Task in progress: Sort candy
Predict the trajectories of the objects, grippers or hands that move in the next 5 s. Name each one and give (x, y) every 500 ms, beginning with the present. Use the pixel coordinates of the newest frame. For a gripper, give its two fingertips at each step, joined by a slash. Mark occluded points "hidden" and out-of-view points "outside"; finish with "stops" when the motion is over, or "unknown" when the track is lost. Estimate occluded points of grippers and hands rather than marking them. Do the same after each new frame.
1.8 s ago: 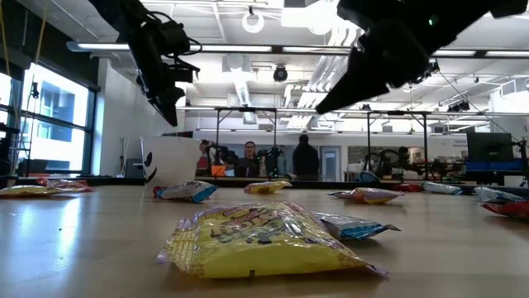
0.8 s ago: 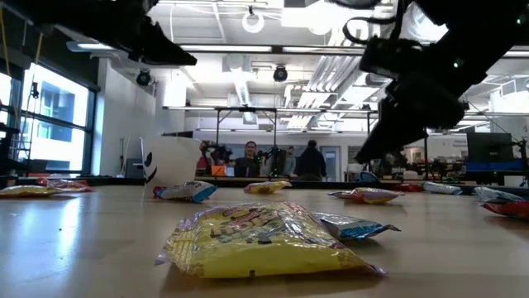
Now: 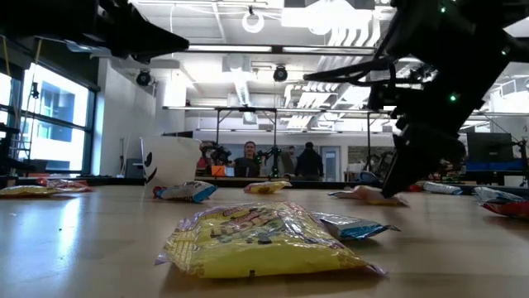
yellow and red candy packet: (377, 196) (368, 186) (430, 84) hidden hidden hidden hidden hidden hidden hidden hidden
robot's left gripper: (188, 45)/(188, 45) (195, 66)/(195, 66) (196, 68)/(196, 68) (196, 68)/(196, 68) (195, 70)/(195, 70) (195, 70)/(195, 70) (189, 91)/(189, 91) (183, 106)/(183, 106) (179, 103)/(179, 103) (178, 105)/(178, 105) (192, 107)/(192, 107)
robot's right gripper: (384, 196)/(385, 188) (385, 194)/(385, 194) (420, 99)/(419, 99) outside outside outside outside (471, 24)/(471, 24) (361, 121)/(361, 121) (299, 132)/(299, 132) (285, 107)/(285, 107)

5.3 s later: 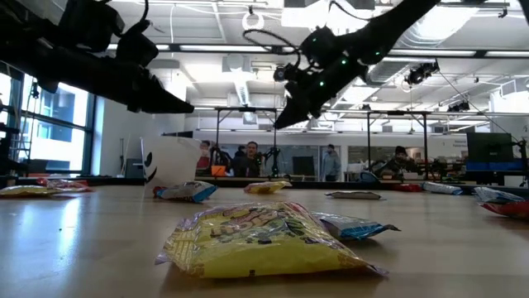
silver candy packet: hidden hidden hidden hidden hidden hidden hidden hidden (291, 186) (297, 187) (304, 188)
robot's left gripper: (193, 110)/(193, 110) (193, 113)/(193, 113) (193, 115)/(193, 115) (193, 115)/(193, 115) (192, 116)/(192, 116) (191, 119)/(191, 119) (191, 119)/(191, 119) (191, 120)/(191, 120) stops
robot's right gripper: (274, 128)/(276, 129) (272, 165)/(274, 163) (279, 168)/(285, 169) (278, 183)/(285, 185) (274, 183)/(276, 183) (275, 178)/(277, 179) (268, 179)/(280, 180) (276, 184)/(279, 185) (300, 184)/(300, 184) (306, 178)/(306, 178) (313, 181)/(314, 180)

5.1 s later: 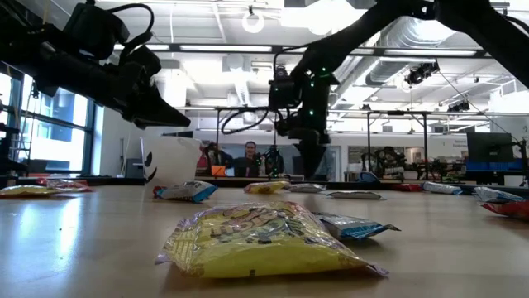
silver candy packet: (305, 188) (307, 179) (312, 156) (229, 86) (157, 30) (132, 34) (107, 37) (94, 41) (88, 45) (89, 48) hidden
robot's right gripper: (308, 178)/(311, 177) (308, 198)/(311, 196) (312, 159)/(313, 159) (240, 111)/(240, 111) (132, 27)/(132, 28) outside outside outside outside outside outside

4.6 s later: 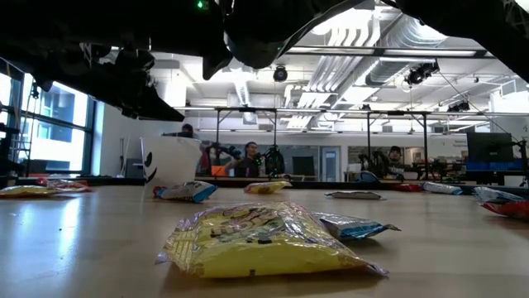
red candy packet: (64, 185) (64, 185) (64, 185) (64, 185) (64, 185) (64, 185) (64, 185) (64, 185) (62, 183) (99, 162) (164, 128)
robot's left gripper: (183, 119)/(183, 119) (183, 119)/(183, 119) (183, 120)/(183, 120) (183, 120)/(183, 120) (182, 116)/(182, 116) (150, 126)/(150, 126) (115, 154)/(115, 154) (96, 177)/(91, 180) (77, 189)/(70, 192) (90, 178)/(89, 178) (188, 118)/(188, 118)
robot's right gripper: outside outside (53, 83)/(53, 83) (245, 101)/(245, 101) (292, 137)/(292, 137) (298, 143)/(298, 143) (299, 144)/(299, 144) (299, 145)/(299, 145) (299, 146)/(299, 146) (300, 148)/(300, 148) (301, 150)/(301, 150)

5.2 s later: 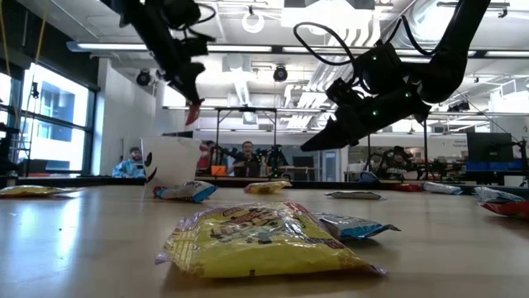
yellow candy packet: (267, 187) (267, 187) (267, 187) (267, 187) (267, 187) (265, 186) (262, 187) (262, 187) (262, 187) (261, 187) (244, 188)
robot's left gripper: (198, 105)/(198, 105) (184, 136)/(184, 136) (193, 137)/(198, 140) (199, 103)/(204, 104) (198, 88)/(201, 84) (194, 100)/(196, 96) (193, 103)/(195, 99) (193, 102)/(195, 98) (193, 102)/(195, 98) (193, 103)/(195, 100) (192, 107)/(194, 103)
robot's right gripper: (301, 150)/(301, 150) (301, 151)/(301, 151) (299, 150)/(301, 152) (281, 158)/(289, 162) (278, 176)/(289, 180) (279, 189)/(290, 193) (279, 181)/(280, 181) (281, 164)/(283, 165) (269, 179)/(283, 186) (260, 179)/(271, 187) (262, 181)/(262, 182)

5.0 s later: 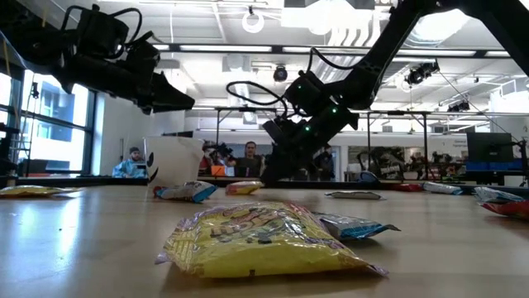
yellow candy packet: (244, 188) (242, 188) (242, 188) (240, 185) (246, 183) (341, 103) (524, 3) hidden hidden hidden hidden
robot's right gripper: (262, 181)/(263, 182) (275, 169)/(276, 169) (246, 171)/(254, 169) (248, 192)/(254, 189) (251, 187)/(252, 187) (310, 117)/(310, 117) outside outside outside outside outside

